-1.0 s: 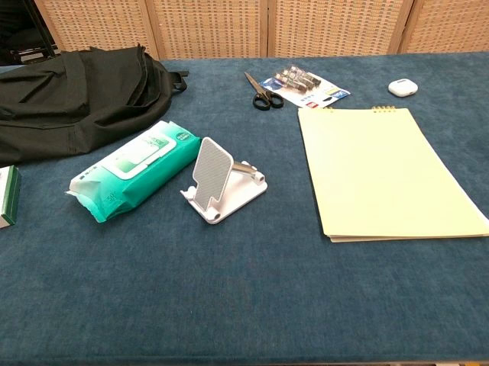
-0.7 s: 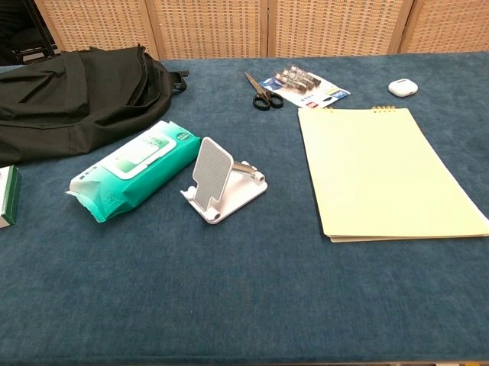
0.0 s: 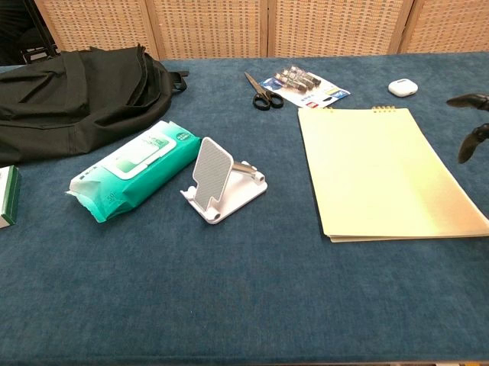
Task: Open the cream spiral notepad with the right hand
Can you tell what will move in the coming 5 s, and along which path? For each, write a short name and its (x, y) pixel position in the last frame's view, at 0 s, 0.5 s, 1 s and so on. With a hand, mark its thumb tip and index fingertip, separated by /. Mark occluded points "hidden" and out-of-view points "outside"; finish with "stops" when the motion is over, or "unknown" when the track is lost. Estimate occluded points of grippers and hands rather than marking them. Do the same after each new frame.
cream spiral notepad: (384, 175) (384, 175) (384, 175) (384, 174) (381, 173) (374, 167) (372, 165) (373, 165) (374, 167) (386, 182) (405, 213)
five-fingered robot hand: (487, 206)/(461, 162) (468, 235)/(435, 192) (481, 239)/(453, 201) (478, 236)/(452, 200) (470, 233)/(446, 199) (458, 219)/(438, 193) (447, 209)/(433, 190) (439, 203)/(433, 193) (438, 198)/(437, 195) (449, 217)/(448, 214) (462, 258)/(462, 255)

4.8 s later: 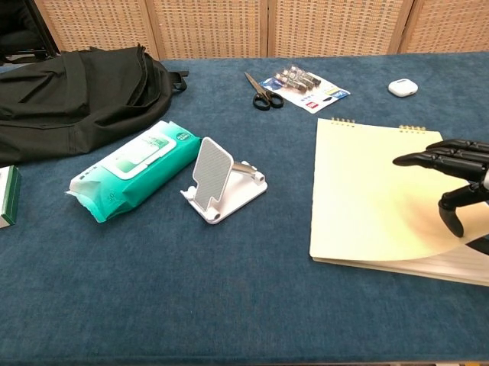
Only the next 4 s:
cream spiral notepad: (400, 201) (411, 231) (421, 256) (425, 267) (419, 248) (414, 211) (421, 186) (421, 190) (414, 213)
five-fingered robot hand: (461, 239)/(461, 236) (465, 286)/(464, 284) (467, 330)/(464, 327) (457, 332)/(452, 328) (421, 192)/(418, 185) (430, 69)/(426, 56) (458, 9)/(451, 3) outside (470, 28)/(480, 0)

